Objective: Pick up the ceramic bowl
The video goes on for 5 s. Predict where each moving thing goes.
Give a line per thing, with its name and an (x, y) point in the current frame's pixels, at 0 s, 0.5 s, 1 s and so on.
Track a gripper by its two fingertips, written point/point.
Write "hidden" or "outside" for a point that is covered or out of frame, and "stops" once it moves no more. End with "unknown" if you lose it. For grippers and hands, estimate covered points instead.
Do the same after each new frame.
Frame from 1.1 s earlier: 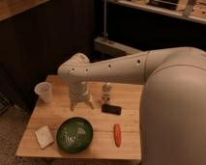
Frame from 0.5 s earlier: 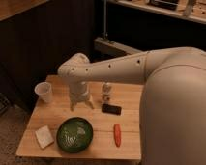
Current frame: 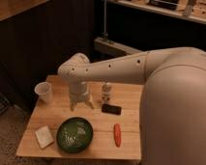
robot's right gripper: (72, 109)/(92, 107) (72, 109)/(92, 107) (74, 112)/(94, 110) (76, 113)/(95, 111) (78, 115)/(98, 113) (79, 117)/(98, 115) (79, 120)/(98, 118) (79, 122)/(98, 120) (80, 125)/(98, 123) (80, 127)/(99, 125) (81, 128)/(99, 127)

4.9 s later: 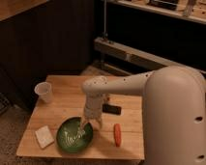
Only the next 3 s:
green ceramic bowl: (75, 135) (75, 135) (75, 135) (74, 135) (74, 134) (75, 132) (75, 129)
robot's right gripper: (81, 128)/(99, 126) (81, 129)/(99, 128) (83, 130)/(97, 129) (86, 131)/(95, 130) (90, 128)/(92, 128) (90, 124)/(93, 124) (91, 123)/(93, 123)

